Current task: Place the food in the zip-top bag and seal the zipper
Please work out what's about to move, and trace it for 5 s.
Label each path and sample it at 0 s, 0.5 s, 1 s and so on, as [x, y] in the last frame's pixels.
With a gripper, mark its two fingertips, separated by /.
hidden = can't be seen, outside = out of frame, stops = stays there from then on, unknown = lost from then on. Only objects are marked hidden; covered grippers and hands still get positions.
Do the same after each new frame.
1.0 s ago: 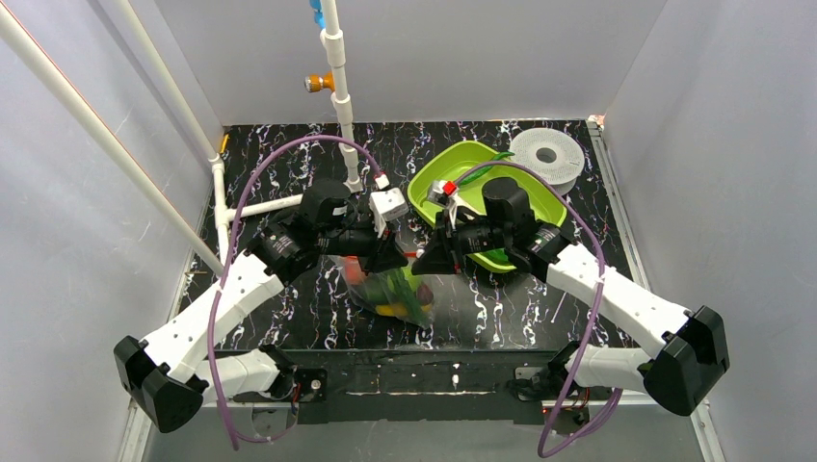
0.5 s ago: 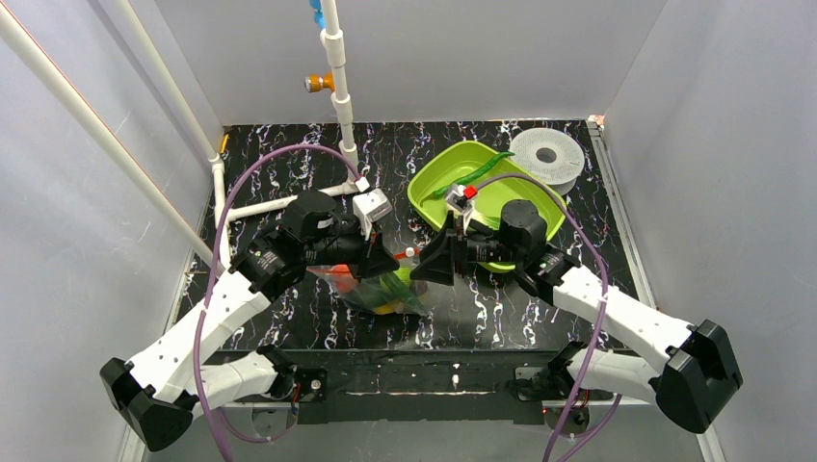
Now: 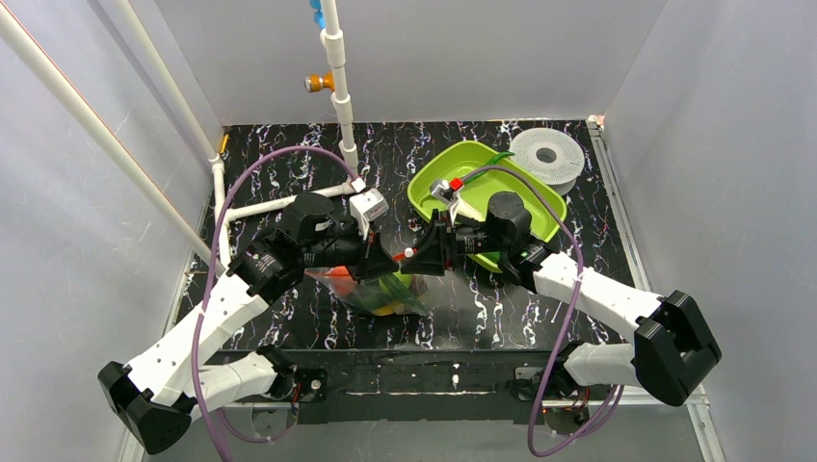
clear zip-top bag of toy food with orange zipper: [375, 283] [378, 286] [379, 287] [379, 287] [383, 286] [402, 285] [405, 282] [396, 277] [381, 262] stops
robot's left gripper: [399, 266]/[399, 266] [402, 250]/[412, 268] [416, 249]/[421, 258] [415, 255]/[416, 257] [403, 251]/[403, 252] [366, 261]/[367, 261] [345, 275]/[346, 275] [300, 250]/[331, 263] [259, 244]/[300, 257] [252, 244]/[295, 257] [251, 234]/[295, 248]
robot's right gripper: [401, 268]/[401, 261] [403, 266]/[403, 266] [403, 268]/[403, 268] [403, 268]/[403, 268] [408, 255]/[408, 255] [445, 237]/[445, 237] [451, 243]/[451, 243] [425, 224]/[425, 224] [399, 207]/[399, 207] [394, 216]/[416, 214] [452, 214]/[486, 202]

